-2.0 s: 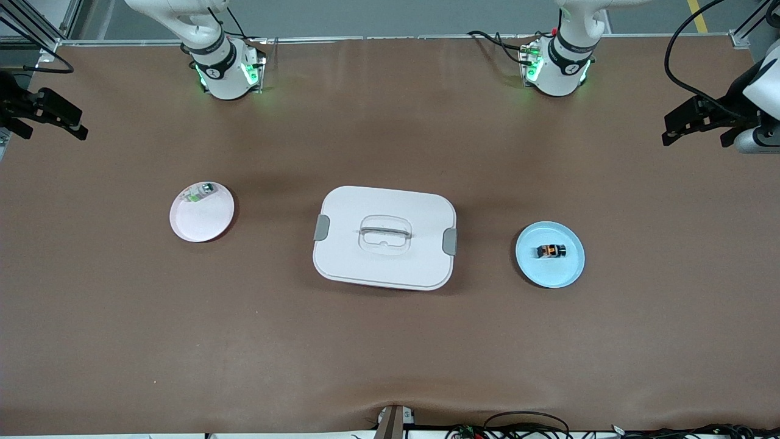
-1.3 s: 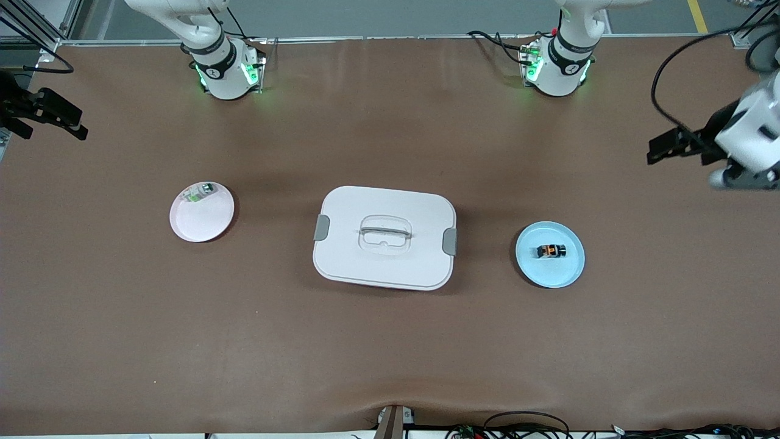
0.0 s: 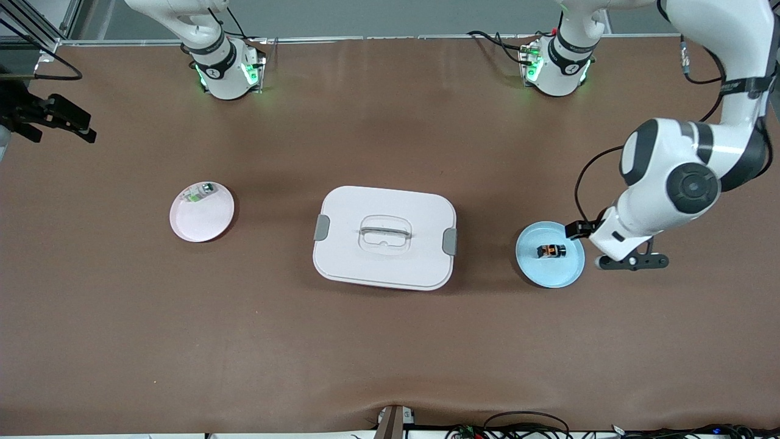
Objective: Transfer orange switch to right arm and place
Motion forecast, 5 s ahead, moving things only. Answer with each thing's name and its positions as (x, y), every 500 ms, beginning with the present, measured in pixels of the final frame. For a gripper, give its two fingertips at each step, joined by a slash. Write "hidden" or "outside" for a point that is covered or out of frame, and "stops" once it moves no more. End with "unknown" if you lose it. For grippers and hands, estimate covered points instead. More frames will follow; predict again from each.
orange and black switch: (551, 251) (551, 251) (551, 251) (551, 251) (548, 252) (540, 254) (515, 240) (458, 208) (421, 195) (384, 183) (366, 176)
robot's left gripper: (573, 237)/(612, 235) (554, 251)/(588, 250) (542, 252)/(575, 252) (538, 252)/(570, 252) (539, 251)/(564, 251) (536, 258)/(561, 258) (511, 244)/(537, 241) (452, 211)/(478, 203) (404, 186)/(428, 172) (370, 182)/(390, 163) (359, 174)/(377, 153)
robot's right gripper: (43, 138)/(93, 139) (73, 150)/(121, 149) (109, 164)/(152, 161) (126, 170)/(167, 167) (138, 171)/(178, 167) (174, 161)/(206, 156) (208, 135)/(236, 129) (275, 122)/(299, 118) (321, 126)/(341, 122) (347, 147)/(367, 147) (353, 153)/(373, 154)

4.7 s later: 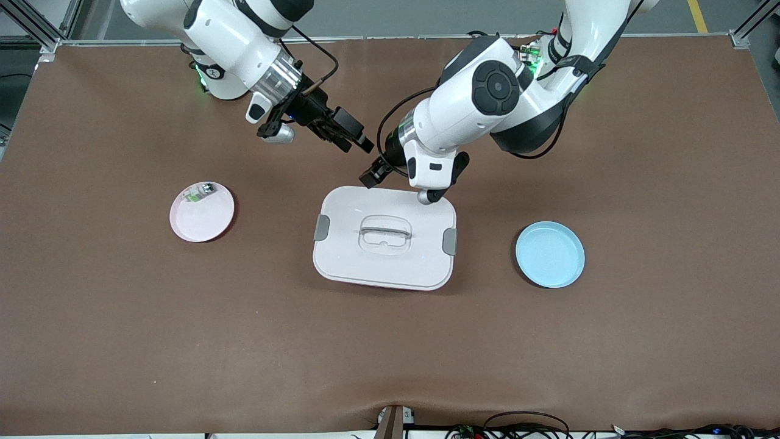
orange and black switch: (369, 178) (364, 175) (359, 172) (357, 171) (355, 170) (352, 169) (349, 169) (345, 169) (286, 176) (218, 188) (162, 204)
robot's left gripper: (364, 179)/(383, 158) (356, 171)/(374, 150) (354, 171)/(372, 149) (353, 170)/(370, 148) (350, 168)/(368, 146) (348, 169)/(366, 147) (344, 170)/(367, 141) (362, 182)/(385, 151) (440, 208)/(467, 181) (529, 226)/(566, 207) (565, 215)/(609, 203)
robot's right gripper: (350, 149)/(371, 150) (355, 156)/(377, 157) (355, 159)/(378, 157) (353, 163)/(378, 158) (359, 164)/(377, 161) (363, 164)/(375, 162) (363, 165)/(375, 164) (355, 166)/(367, 164) (294, 168)/(309, 163) (196, 194)/(212, 183) (152, 210)/(166, 197)

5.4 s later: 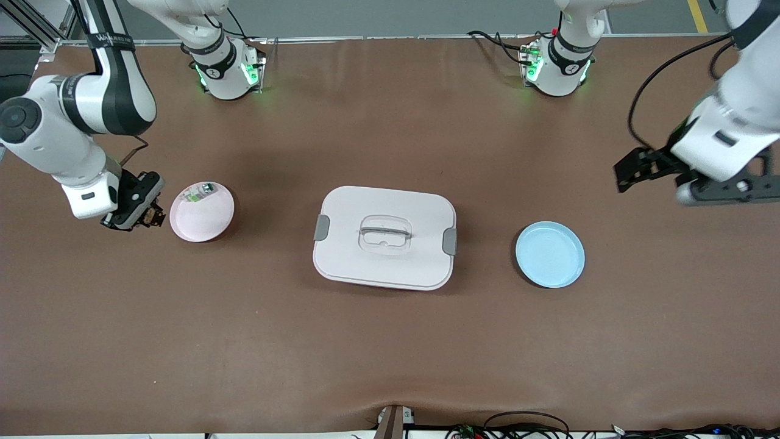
orange and black switch: (154, 218) (170, 218) (183, 217) (192, 216) (196, 215) (200, 215) stops
robot's left gripper: (622, 187)/(675, 185) (646, 165)/(701, 162) (655, 161)/(709, 157) (647, 159)/(700, 156) stops
robot's right gripper: (146, 225)/(157, 211) (165, 227)/(175, 214) (173, 225)/(182, 211) (185, 222)/(193, 209) (190, 218)/(197, 205) (196, 219)/(203, 206) (200, 221)/(207, 208) (201, 221)/(207, 209) (197, 227)/(207, 206) (180, 229)/(201, 204) (167, 218)/(199, 207)

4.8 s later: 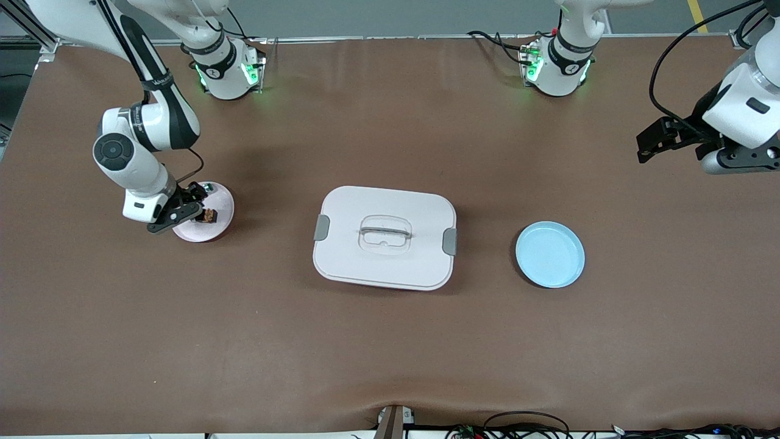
robot's left gripper: (642, 159)/(695, 156) (642, 159)/(695, 156) (642, 159)/(695, 156) (637, 153)/(691, 151) (637, 148)/(691, 147) (630, 143)/(682, 143) (633, 145)/(685, 144) (633, 146)/(685, 146) (635, 153)/(687, 153) (640, 149)/(693, 148) (643, 148)/(696, 147)
robot's right gripper: (169, 220)/(199, 205) (159, 214)/(193, 211) (138, 197)/(174, 199) (90, 161)/(132, 164) (27, 142)/(78, 147) (29, 144)/(79, 150) (30, 145)/(80, 150) (36, 147)/(85, 151) (33, 147)/(82, 151) (35, 147)/(85, 152) (37, 152)/(86, 156)

